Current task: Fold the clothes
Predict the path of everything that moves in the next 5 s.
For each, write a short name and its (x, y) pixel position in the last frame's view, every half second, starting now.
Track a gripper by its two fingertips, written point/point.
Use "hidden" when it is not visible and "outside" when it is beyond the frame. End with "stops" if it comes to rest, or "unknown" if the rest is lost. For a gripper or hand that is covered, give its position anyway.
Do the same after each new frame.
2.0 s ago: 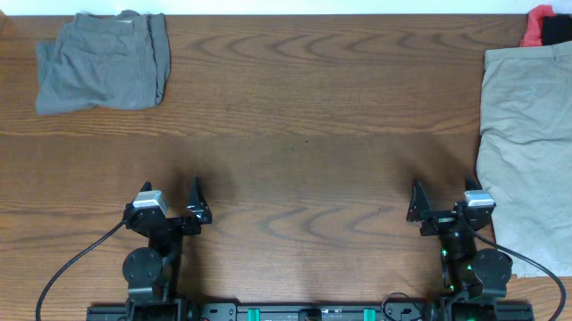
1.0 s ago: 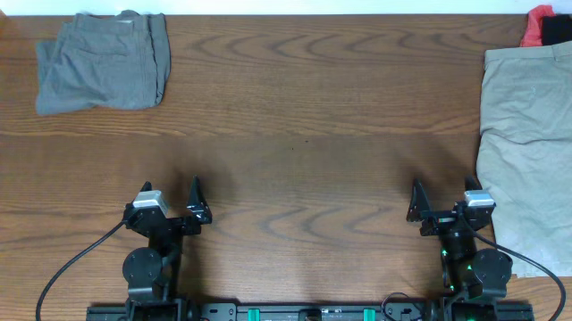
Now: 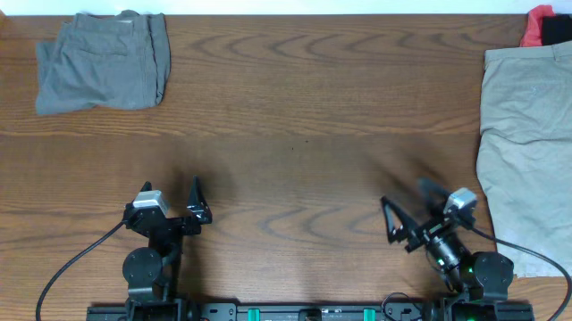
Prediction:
khaki shorts: (533, 157) (533, 157) (533, 157) (533, 157) (533, 157) (533, 158) (534, 160) (527, 160) (444, 143) (334, 164) (335, 164)
robot's right gripper: (383, 199)/(415, 181) (395, 200)/(424, 170) (439, 79)/(488, 83) (468, 57)/(514, 56) (484, 89)/(523, 87) (498, 91)/(509, 91) (518, 79)/(518, 79) (513, 54)/(513, 54) (364, 68)/(364, 68) (252, 140)/(275, 125) (336, 106)/(374, 101)

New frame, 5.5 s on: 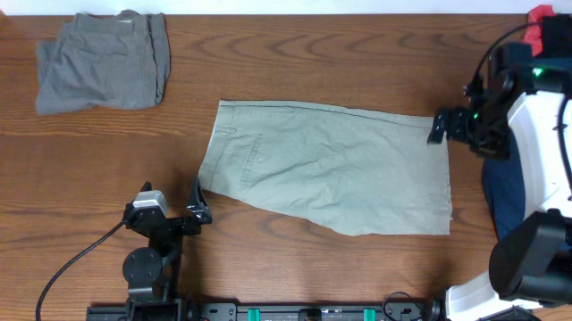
khaki shorts: (335, 164) (335, 164) (335, 164) (336, 163) (341, 160) (342, 160) (342, 160) (342, 160) (342, 160) (342, 160) (323, 163)
robot's left gripper: (152, 182)/(197, 178) (152, 182)/(197, 178) (152, 182)/(197, 178) (152, 182)/(197, 178) (152, 182)/(197, 178) (152, 182)/(197, 178) (153, 182)/(198, 178) (171, 174)/(213, 176) (181, 146)/(222, 143) (201, 163)/(236, 158) (219, 167)/(238, 165)
robot's right gripper: (429, 141)/(473, 154) (425, 161)/(462, 175) (425, 174)/(451, 183) (438, 170)/(438, 170) (444, 152)/(450, 154) (438, 117)/(481, 133) (449, 69)/(493, 87) stops

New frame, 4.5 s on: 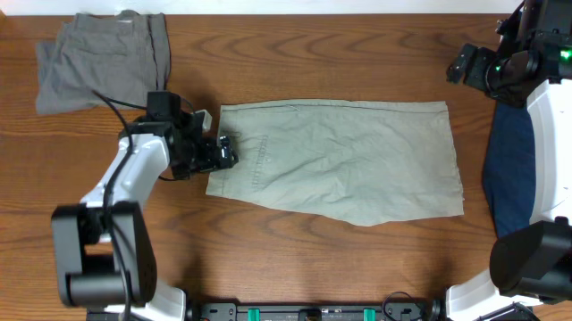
khaki shorts: (342, 160) (321, 163) (300, 167) (293, 170) (307, 170) (321, 171) (334, 169) stops
robot's left gripper: (202, 165)/(237, 160) (221, 168)/(236, 166) (212, 182)/(213, 182) (182, 151)/(183, 151) (266, 150)/(267, 150) (280, 141)/(281, 141) (339, 140)/(340, 140) (368, 153)/(368, 153) (349, 155)/(384, 164) (265, 154)/(309, 154) (263, 180)/(301, 174)

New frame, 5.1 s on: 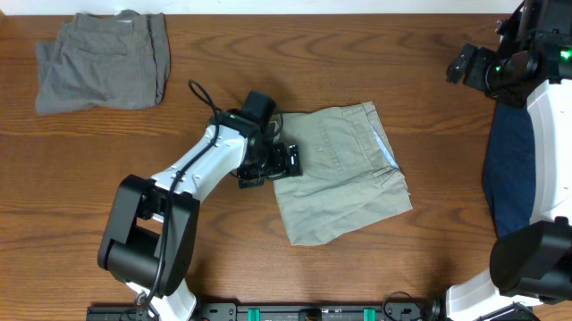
khaki shorts: (334, 170) (306, 156) (267, 137) (202, 93) (142, 56) (138, 62) (132, 70) stops
robot's left gripper: (264, 182)/(301, 175) (287, 185)/(290, 184) (233, 137)/(234, 137) (154, 57)/(155, 58) (104, 38)/(105, 38) (73, 48)/(81, 47) (50, 62)/(94, 55) (84, 71)/(116, 64) (91, 101)/(115, 94) (66, 94)/(107, 82) (85, 122)/(132, 100)

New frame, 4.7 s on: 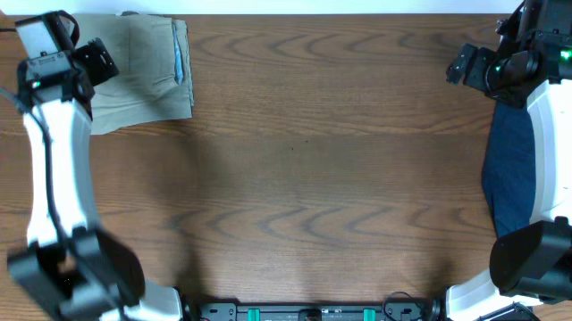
robot's left gripper: (50, 77)/(98, 58) (120, 166)/(167, 144) (128, 208)/(178, 187) (135, 194)/(188, 187) (144, 181)/(196, 186) (161, 172)/(208, 178) (162, 178)/(208, 181) stops
robot's right gripper: (449, 69)/(492, 87) (449, 69)/(492, 87) (449, 70)/(492, 87) (449, 69)/(492, 87) (449, 70)/(492, 88) (448, 70)/(492, 88) (448, 70)/(492, 88) (448, 70)/(492, 88) (448, 70)/(491, 87) (464, 57)/(521, 71) (444, 123)/(501, 123)

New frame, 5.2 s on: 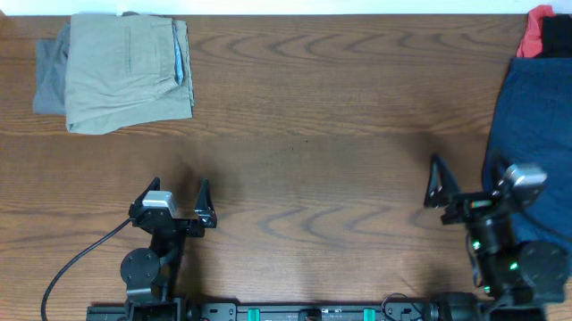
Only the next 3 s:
robot's right gripper: (433, 154)/(486, 150) (415, 173)/(465, 167) (411, 180)/(459, 177) stops

